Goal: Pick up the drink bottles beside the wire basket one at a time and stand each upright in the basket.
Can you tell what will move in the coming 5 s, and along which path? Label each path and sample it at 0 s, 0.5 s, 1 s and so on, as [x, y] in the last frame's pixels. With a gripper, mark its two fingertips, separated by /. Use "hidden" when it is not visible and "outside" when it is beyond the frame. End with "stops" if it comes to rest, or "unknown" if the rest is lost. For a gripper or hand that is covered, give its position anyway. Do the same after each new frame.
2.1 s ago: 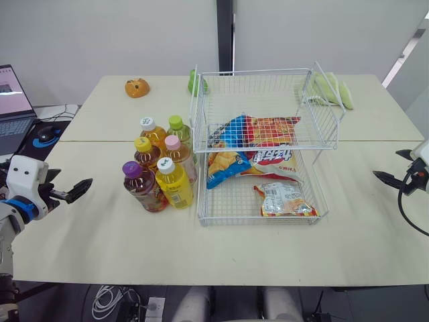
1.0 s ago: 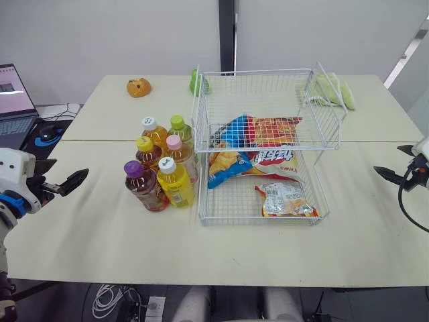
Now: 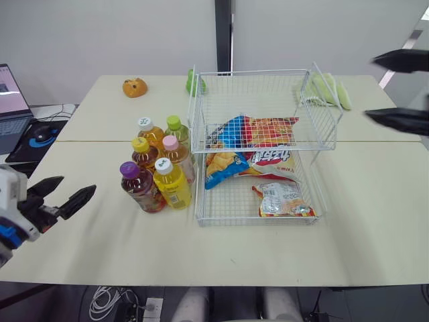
purple-capped dark tea bottle: [147, 187] [151, 187] [151, 187] [151, 187] [136, 186] [160, 162] [217, 123] [274, 84] [296, 70] stops
left gripper: [64, 176]/[97, 185] [95, 178]/[129, 185] [115, 152]/[151, 158] [128, 153]/[156, 159] [121, 154]/[140, 159] [153, 127]/[169, 132] [220, 83]/[235, 89] [286, 39]/[300, 46] [317, 12]/[336, 20] [289, 1]/[316, 12] [129, 22]/[157, 44]
right gripper: [371, 61]/[363, 112] [281, 99]/[289, 146] [282, 99]/[290, 146] [286, 98]/[294, 146] [292, 93]/[299, 141] [309, 87]/[309, 134] [334, 84]/[322, 129] [358, 80]/[336, 123] [373, 77]/[345, 118] [376, 76]/[348, 118] [355, 86]/[337, 132]

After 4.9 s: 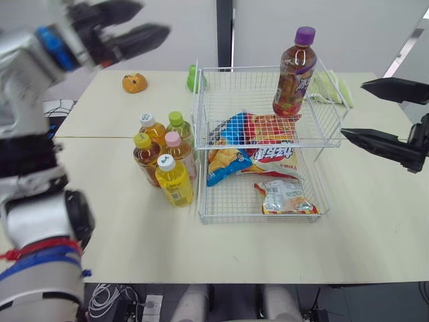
purple-capped dark tea bottle: [296, 73] [299, 74] [299, 74] [299, 74] [299, 74] [302, 74] [303, 74] [306, 74] [299, 73] stops
yellow-capped iced tea bottle: [150, 160] [155, 158] [155, 158] [155, 158] [155, 158] [155, 158] [135, 140] [144, 27] [239, 31] [267, 68] [265, 70]
left gripper: [143, 5]/[170, 30] [50, 121]/[84, 132] [70, 148]/[103, 159] [110, 130]/[143, 137] [126, 126]/[160, 132] [139, 132]/[159, 134] [114, 115]/[134, 118] [118, 14]/[139, 14] [241, 0]/[256, 0] [269, 21]/[287, 32] [261, 18]/[285, 32]
right gripper: [361, 85]/[340, 131] [323, 94]/[316, 139] [306, 99]/[304, 144] [304, 98]/[303, 144] [302, 99]/[301, 146] [301, 99]/[300, 144] [312, 90]/[309, 138] [338, 84]/[327, 128] [364, 79]/[343, 121] [377, 79]/[351, 121] [380, 76]/[353, 118]

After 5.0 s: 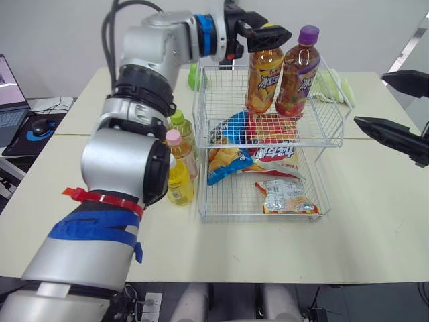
white-capped orange drink bottle: hidden [153, 138] [157, 138] [159, 137] [160, 137] [161, 137] [161, 137] [140, 128] [172, 46] [205, 26] [227, 59]
left gripper: [267, 19]/[292, 34] [171, 0]/[199, 0] [106, 91]/[137, 99] [93, 123]/[124, 132] [113, 115]/[145, 121] [134, 107]/[165, 110] [145, 110]/[166, 112] [127, 98]/[144, 102] [157, 31]/[175, 33] [196, 6]/[213, 10] [229, 17]/[244, 26]
right gripper: [380, 76]/[353, 119] [375, 70]/[349, 111] [325, 79]/[312, 124] [303, 85]/[297, 132] [300, 91]/[295, 137] [297, 96]/[293, 142] [299, 93]/[295, 140] [306, 87]/[301, 134] [330, 81]/[318, 126] [347, 77]/[329, 121] [358, 74]/[336, 117]

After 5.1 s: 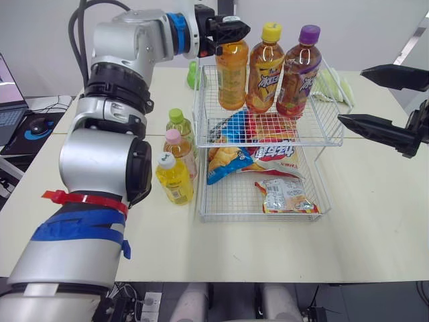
white-capped yellow drink bottle: [174, 179] [174, 179] [174, 179] [175, 179] [178, 178] [178, 178] [168, 171] [142, 129] [200, 67] [277, 80] [304, 95]
left gripper: [236, 19]/[251, 29] [220, 8]/[246, 21] [129, 24]/[160, 28] [89, 127]/[122, 147] [138, 153]/[170, 167] [161, 147]/[193, 153] [155, 143]/[174, 147] [126, 91]/[146, 100] [189, 15]/[208, 17] [286, 20]/[304, 37] [319, 45]/[337, 61]
right gripper: [360, 73]/[337, 117] [359, 73]/[336, 116] [350, 75]/[331, 121] [314, 94]/[310, 146] [297, 107]/[303, 159] [298, 106]/[303, 157] [301, 103]/[305, 153] [314, 91]/[315, 140] [332, 91]/[326, 137] [359, 91]/[347, 137] [367, 92]/[350, 138]

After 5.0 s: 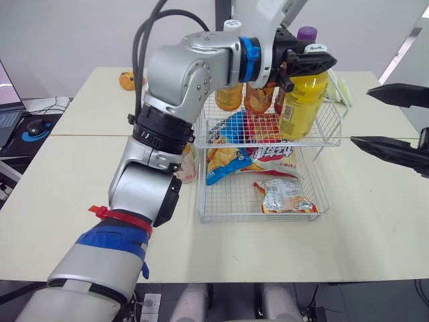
purple-capped dark tea bottle: [296, 74] [296, 74] [277, 73] [295, 76] stops
yellow-capped iced tea bottle: [263, 71] [263, 71] [245, 72] [263, 72] stops
white-capped orange drink bottle: [230, 67] [230, 67] [212, 69] [231, 68] stops
white-capped yellow drink bottle: [304, 95] [305, 97] [288, 95] [306, 97] stops
pink-capped peach drink bottle: [179, 157] [179, 157] [167, 162] [180, 158] [180, 158] [180, 158] [180, 158] [180, 158] [180, 158] [165, 145] [164, 102]
left gripper: [319, 45]/[337, 61] [323, 29]/[353, 59] [224, 19]/[248, 51] [138, 42]/[167, 63] [119, 102]/[148, 118] [109, 149]/[139, 160] [135, 139]/[168, 147] [154, 124]/[188, 129] [164, 128]/[191, 132] [150, 117]/[170, 121] [150, 67]/[170, 72]
right gripper: [367, 92]/[350, 138] [365, 94]/[348, 139] [363, 88]/[345, 134] [344, 87]/[331, 133] [335, 92]/[325, 140] [328, 98]/[320, 147] [325, 107]/[320, 154] [324, 108]/[319, 155] [323, 107]/[318, 154] [326, 105]/[320, 152] [334, 100]/[325, 145]

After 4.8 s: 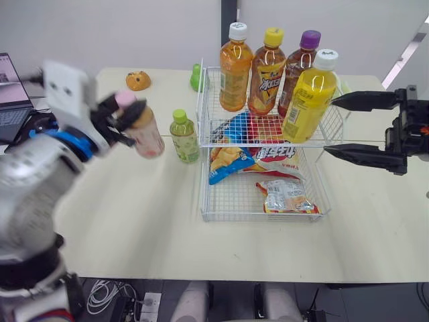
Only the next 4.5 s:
purple-capped dark tea bottle: [299, 76] [296, 76] [293, 75] [290, 74] [288, 75] [286, 75] [289, 76] stops
yellow-capped iced tea bottle: [267, 72] [264, 72] [260, 71] [258, 70] [256, 71] [255, 71] [257, 72] [262, 72] stops
white-capped orange drink bottle: [235, 68] [232, 68] [228, 68] [224, 67] [223, 68] [222, 68] [225, 68] [230, 68] stops
white-capped yellow drink bottle: [310, 98] [307, 97] [303, 96] [300, 95] [298, 96] [296, 96] [299, 96] [303, 97] stops
pink-capped peach drink bottle: [141, 126] [197, 65] [244, 71] [260, 91] [259, 91] [258, 91] [260, 91] [265, 91] stops
left gripper: [125, 93]/[147, 101] [186, 27]/[206, 29] [244, 25]/[262, 37] [244, 41]/[262, 62] [205, 38]/[226, 63] [167, 35]/[189, 63] [84, 114]/[117, 127] [51, 153]/[89, 159] [95, 134]/[128, 144] [145, 114]/[174, 124]
right gripper: [330, 101]/[323, 148] [341, 97]/[329, 142] [353, 93]/[338, 137] [359, 92]/[343, 137] [361, 95]/[344, 140] [363, 97]/[346, 143] [343, 100]/[331, 146] [337, 102]/[326, 147] [327, 108]/[317, 154] [321, 112]/[311, 158]

